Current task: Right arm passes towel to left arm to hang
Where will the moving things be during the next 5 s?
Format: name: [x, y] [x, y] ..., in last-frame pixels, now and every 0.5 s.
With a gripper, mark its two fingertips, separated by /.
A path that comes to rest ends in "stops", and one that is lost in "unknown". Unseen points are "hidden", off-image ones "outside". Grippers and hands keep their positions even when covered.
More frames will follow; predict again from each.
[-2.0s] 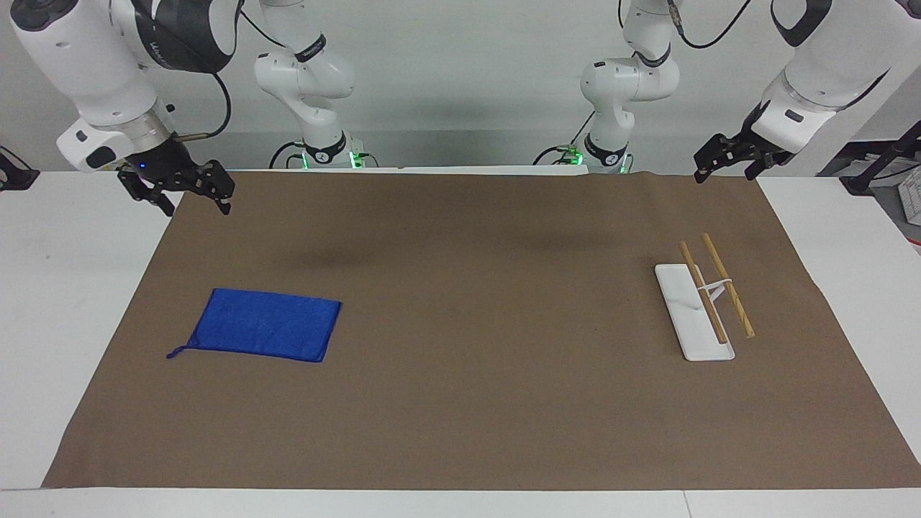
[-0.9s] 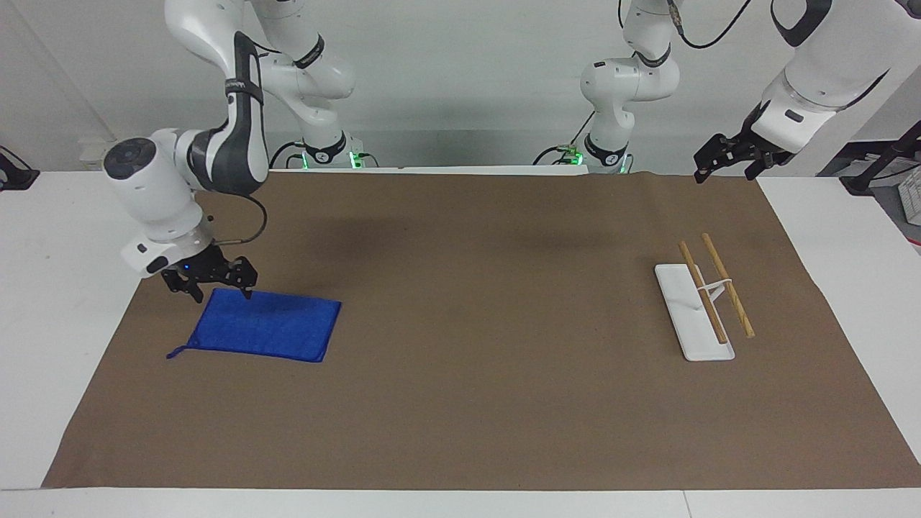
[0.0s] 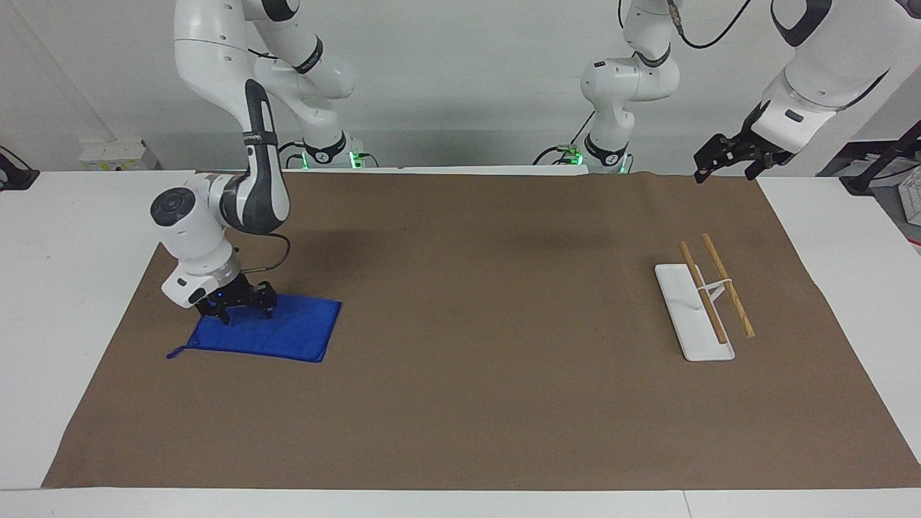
blue towel: [263, 324] [262, 324] [266, 325] [319, 307] [438, 268] [557, 244] [570, 240] stops
robot's left gripper: [701, 179]/[748, 175] [701, 179]/[748, 175] [701, 179]/[748, 175] [701, 179]/[748, 175] [701, 179]/[748, 175] [692, 183]/[735, 175] [673, 233]/[677, 205] [636, 248]/[626, 214] [613, 261]/[602, 228] [596, 262]/[593, 252] [597, 258]/[596, 257]
robot's right gripper: [227, 319]/[266, 313] [236, 322]/[263, 317] [250, 319]/[252, 319] [303, 282]/[305, 282] [430, 247]/[431, 248] [540, 226]/[541, 227] [562, 221]/[562, 222] stops

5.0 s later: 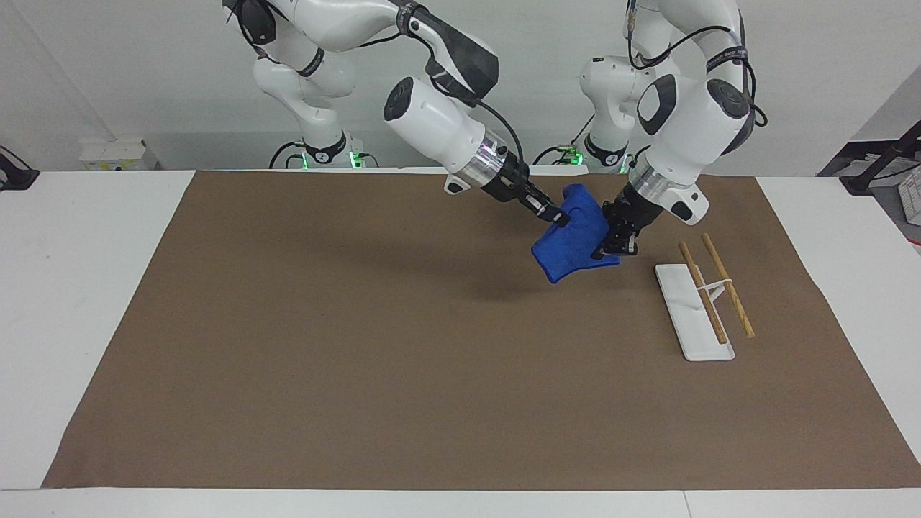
blue towel: [574, 237] [573, 237] [630, 295] [656, 294] [702, 303] [729, 305] [740, 306] [732, 310] [724, 313] [718, 318] [715, 321]
robot's left gripper: [596, 258]/[596, 257] [600, 261]/[600, 261] [639, 277]/[639, 276] [678, 283]/[678, 282] [732, 291]/[731, 290] [776, 294]/[776, 293] [799, 296]/[799, 295] [775, 297]/[775, 296] [774, 286]/[773, 285] [779, 284]/[774, 269] [799, 256]/[806, 229]
robot's right gripper: [563, 220]/[564, 221] [552, 217]/[566, 228] [477, 259]/[510, 260] [322, 279]/[366, 280] [215, 250]/[265, 251] [193, 212]/[246, 214] [173, 218]/[227, 218] [173, 218]/[228, 218] [172, 217]/[227, 217] [169, 211]/[224, 211] [167, 210]/[223, 210]

